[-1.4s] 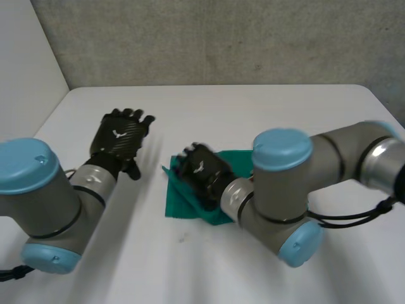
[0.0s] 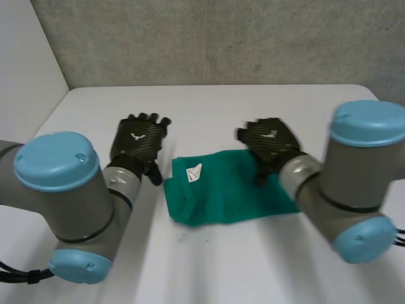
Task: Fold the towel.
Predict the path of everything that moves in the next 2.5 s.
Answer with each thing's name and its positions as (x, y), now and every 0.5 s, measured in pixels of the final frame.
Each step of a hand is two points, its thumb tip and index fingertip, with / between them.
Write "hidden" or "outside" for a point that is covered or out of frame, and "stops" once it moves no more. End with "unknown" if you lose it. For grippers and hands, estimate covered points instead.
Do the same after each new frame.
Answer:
green towel: (233, 185) (234, 184) (231, 183) (232, 184) (224, 185) (201, 186)
left robot hand: (158, 183)/(168, 121) (174, 193)/(185, 129) (182, 197)/(193, 133) (181, 198)/(192, 135) (172, 194)/(182, 132) (151, 184)/(157, 122)
right robot hand: (258, 184)/(239, 136) (289, 190)/(277, 158) (299, 183)/(291, 161) (299, 193)/(292, 173) (264, 202)/(254, 185) (175, 212)/(158, 197)

